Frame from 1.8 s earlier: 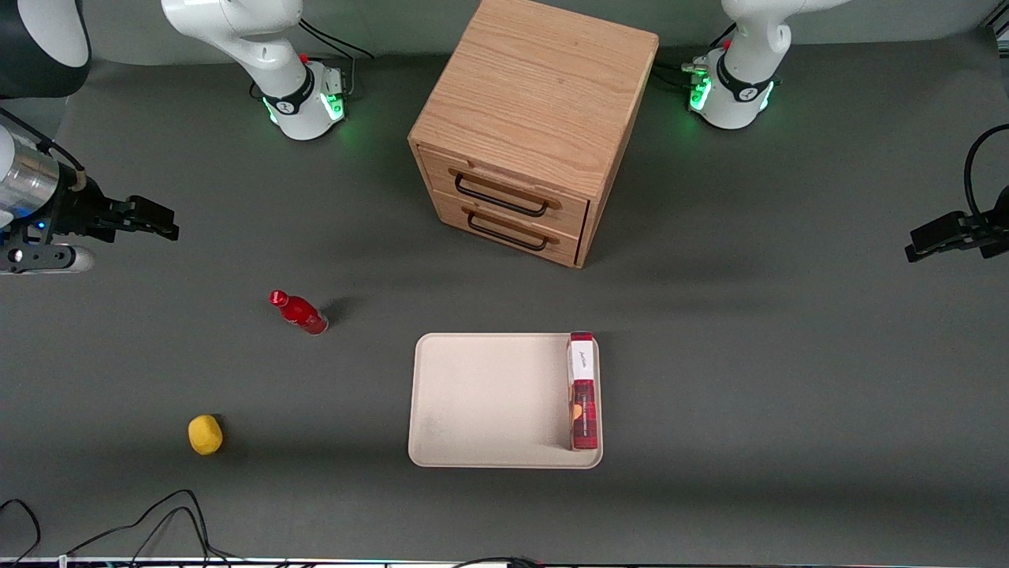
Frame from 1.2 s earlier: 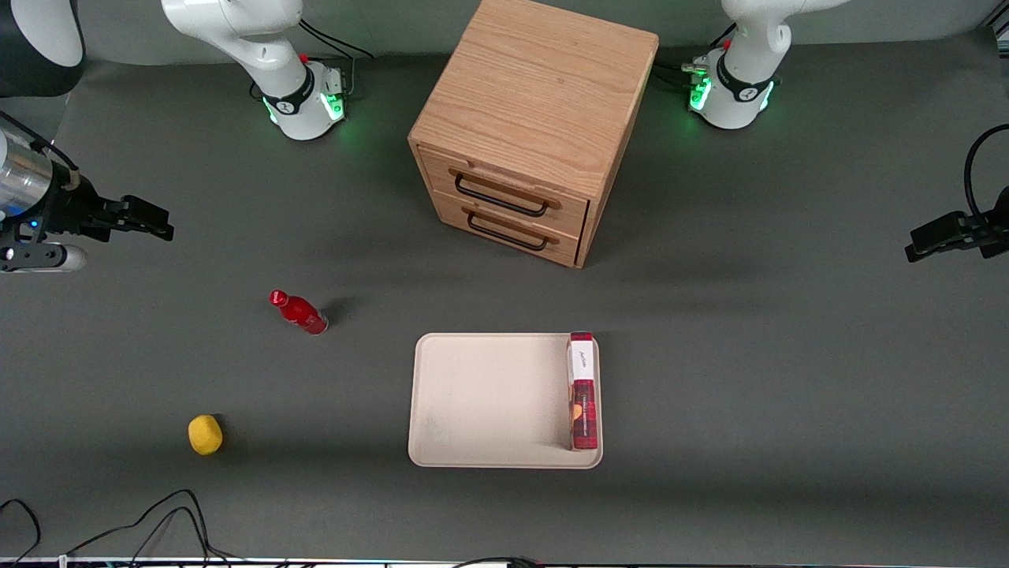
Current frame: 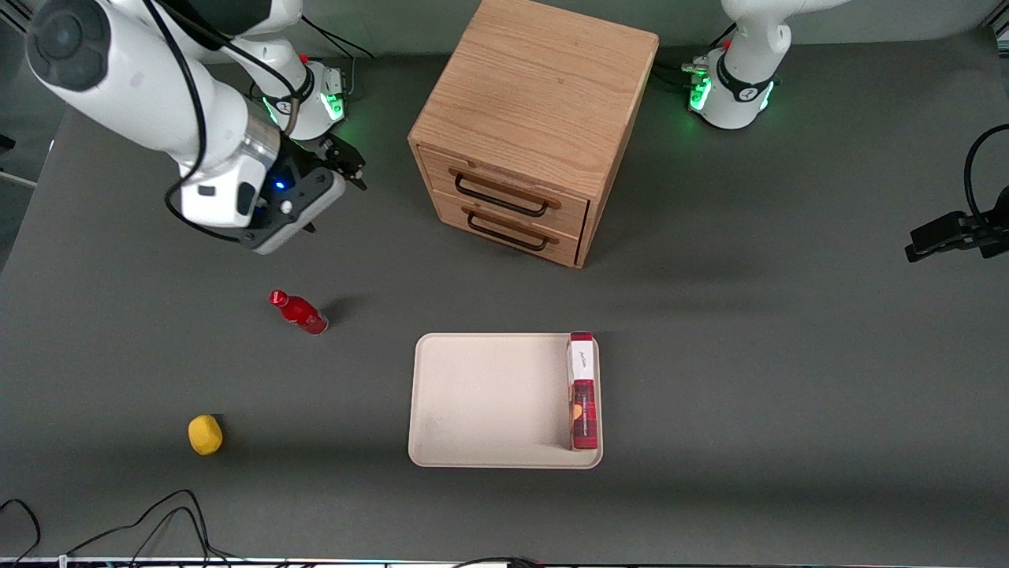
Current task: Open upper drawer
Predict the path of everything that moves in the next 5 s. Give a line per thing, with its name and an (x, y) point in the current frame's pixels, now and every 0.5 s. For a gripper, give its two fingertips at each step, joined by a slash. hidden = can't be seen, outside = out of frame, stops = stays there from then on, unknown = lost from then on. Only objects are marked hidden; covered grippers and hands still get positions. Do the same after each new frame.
gripper: (312, 224)/(359, 186) (372, 242)/(405, 192) (398, 248)/(425, 198) (434, 242)/(456, 194) (448, 247)/(471, 200) (461, 256)/(483, 209) (474, 253)/(496, 206) (478, 256)/(499, 210) (481, 250)/(502, 205) (488, 241)/(509, 196) (487, 243)/(508, 198)

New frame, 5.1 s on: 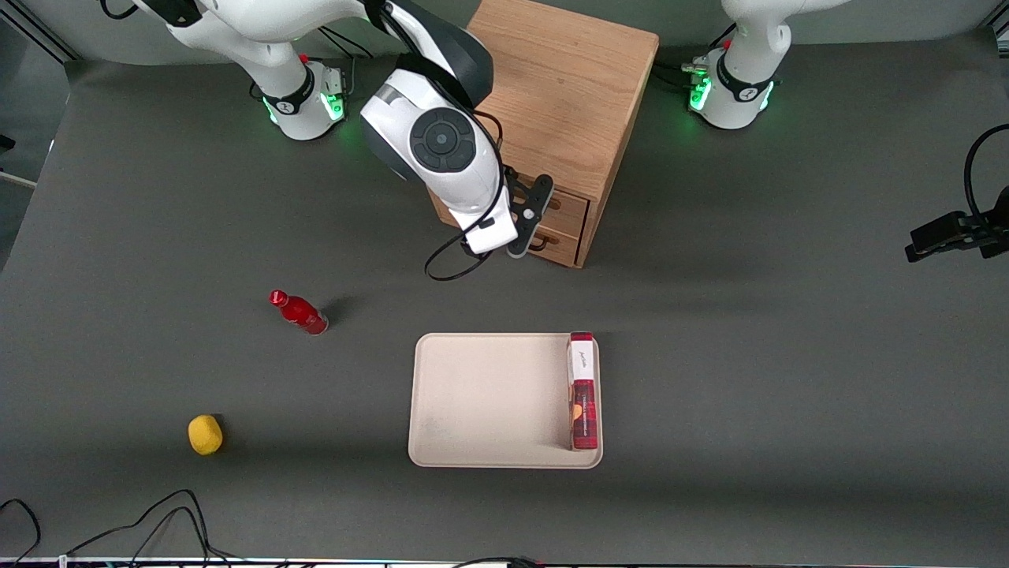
wooden upper drawer with black handle: (525, 133) (525, 133) (524, 136) (519, 147) (513, 160) (508, 172) (503, 183) (499, 194) (494, 205) (490, 214) (488, 222)
gripper: (488, 244)/(508, 199) (488, 247)/(507, 203) (486, 251)/(505, 206) (477, 267)/(497, 222) (478, 284)/(498, 239) (470, 296)/(490, 251) (463, 305)/(484, 259) (454, 320)/(475, 274) (447, 334)/(469, 288) (445, 346)/(467, 300) (441, 353)/(464, 307)

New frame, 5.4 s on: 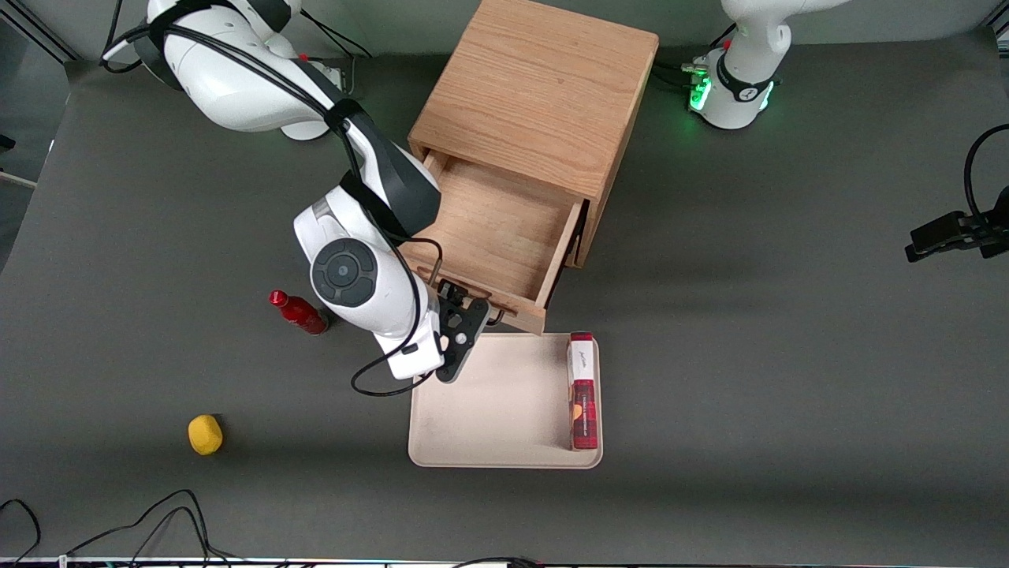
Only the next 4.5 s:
wooden upper drawer with black handle: (486, 227) (480, 241) stops
gripper: (436, 359)/(461, 313) (423, 372)/(449, 326) (420, 378)/(448, 333) (421, 379)/(449, 333) (413, 383)/(443, 336) (402, 370)/(435, 321) (392, 336)/(429, 290) (358, 292)/(404, 255) (273, 277)/(327, 253) (206, 256)/(263, 243)

